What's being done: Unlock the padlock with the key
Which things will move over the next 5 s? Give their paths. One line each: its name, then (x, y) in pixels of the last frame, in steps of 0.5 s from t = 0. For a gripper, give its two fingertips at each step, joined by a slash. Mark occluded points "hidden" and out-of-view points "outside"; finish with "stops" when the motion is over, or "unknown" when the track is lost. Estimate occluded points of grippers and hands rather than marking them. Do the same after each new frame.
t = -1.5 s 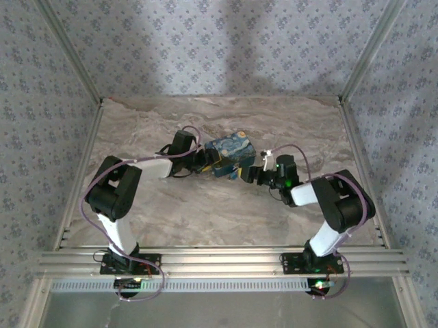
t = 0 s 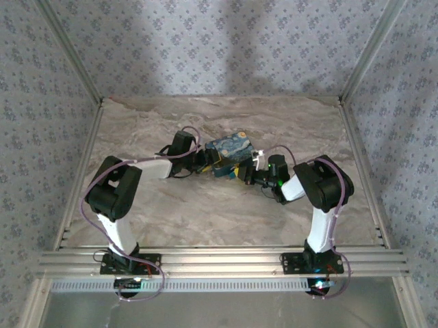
small blue padlock with key: (233, 175) (236, 172) (240, 169) (246, 165) (251, 179) (255, 198) (258, 210) stops
robot's left gripper: (211, 165)/(220, 159) (211, 166)/(219, 160) (211, 166)/(220, 160) (204, 164)/(215, 156) (172, 155)/(189, 148) (150, 159)/(170, 151) (149, 160)/(170, 152) (149, 161)/(169, 153) (126, 151)/(150, 143) (105, 162)/(131, 154) (116, 163)/(141, 159)
robot's right gripper: (235, 170)/(236, 170) (238, 170)/(238, 170) (242, 166)/(242, 166) (251, 163)/(251, 163) (258, 161)/(258, 161) (259, 193)/(259, 193) (259, 204)/(259, 204) (257, 201)/(263, 202) (273, 170)/(294, 170) (290, 160)/(314, 161) (290, 156)/(314, 156)

